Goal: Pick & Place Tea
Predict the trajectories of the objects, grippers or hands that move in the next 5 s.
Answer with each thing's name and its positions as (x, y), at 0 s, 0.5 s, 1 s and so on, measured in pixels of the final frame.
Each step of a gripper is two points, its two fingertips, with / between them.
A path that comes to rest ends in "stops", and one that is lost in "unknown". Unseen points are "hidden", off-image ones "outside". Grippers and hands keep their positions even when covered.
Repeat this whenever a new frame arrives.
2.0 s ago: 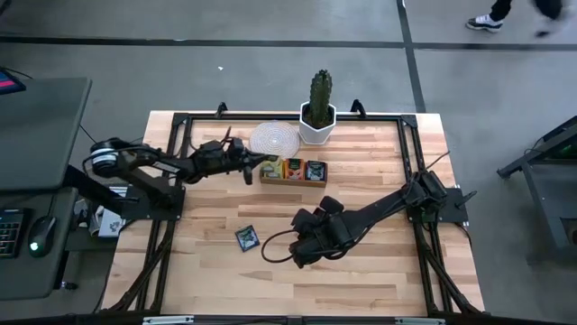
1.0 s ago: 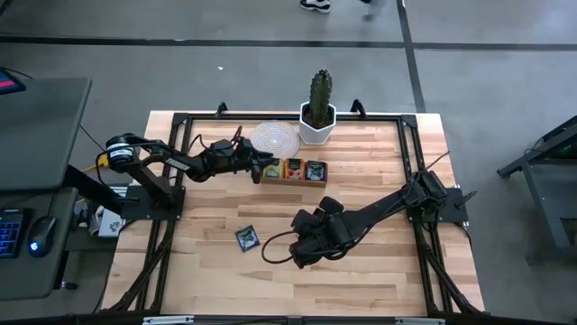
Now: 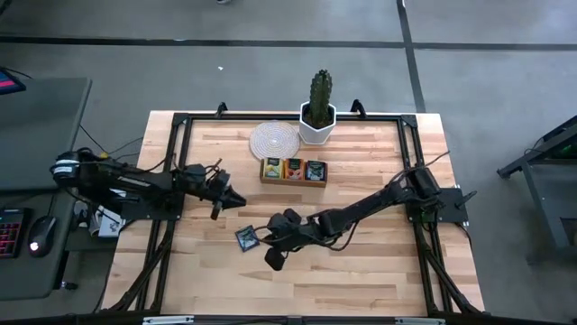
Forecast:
dark blue tea bag: (247, 238) (247, 238) (247, 238) (247, 237) (245, 230) (245, 230) (244, 227) (243, 225) (243, 223) (248, 220) (256, 214)
robot's left gripper: (247, 202)/(246, 205) (245, 205)/(244, 208) (244, 205)/(244, 207) (242, 206)/(242, 208) (239, 213)/(239, 215) (236, 215)/(237, 218) (232, 219)/(234, 222) (233, 220)/(235, 224) (236, 221)/(236, 221) (240, 218)/(240, 218) (250, 213)/(250, 213)
robot's right gripper: (263, 241)/(263, 240) (254, 243)/(254, 243) (254, 246)/(254, 246) (255, 245)/(255, 245) (254, 236)/(254, 236) (254, 235)/(254, 235) (252, 233)/(252, 233) (250, 231)/(250, 231) (250, 231)/(250, 231) (254, 230)/(254, 230) (261, 211)/(262, 209)

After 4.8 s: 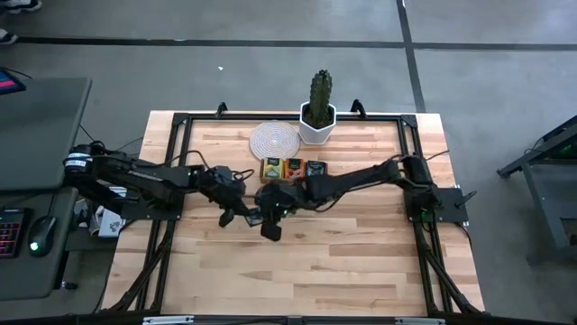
dark blue tea bag: (254, 217) (258, 209) (260, 207) (260, 206) (261, 205) hidden (317, 172) stops
robot's left gripper: (250, 215)/(250, 215) (252, 207)/(252, 207) (257, 205)/(257, 205) (258, 206)/(258, 206) (258, 205)/(257, 208) (243, 183)/(243, 195) (232, 178)/(233, 191) (238, 175)/(238, 188) stops
robot's right gripper: (257, 218)/(258, 218) (259, 215)/(260, 205) (260, 212)/(263, 199) (265, 205)/(266, 201) (264, 199)/(264, 199) (281, 192)/(281, 192) (317, 177)/(317, 177) (321, 172)/(321, 172) (319, 167)/(319, 167) stops

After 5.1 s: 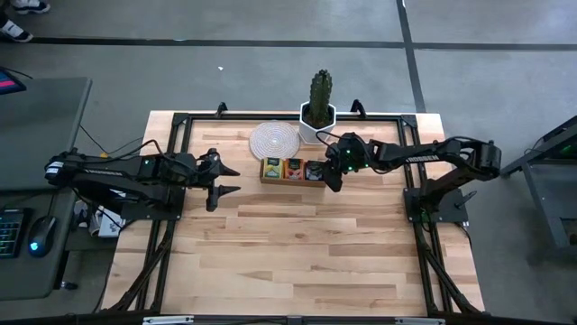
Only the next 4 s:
robot's left gripper: (240, 174)/(240, 187) (236, 173)/(236, 186) (225, 175)/(225, 175) (222, 174)/(222, 174) (221, 167)/(221, 167) (221, 164)/(221, 164) (224, 173)/(224, 173) (228, 180)/(228, 180) (228, 180)/(228, 180)
robot's right gripper: (318, 172)/(320, 167) (328, 168)/(331, 163) (351, 162)/(351, 162) (354, 158)/(354, 158) (364, 159)/(364, 159) (371, 159)/(371, 159) stops

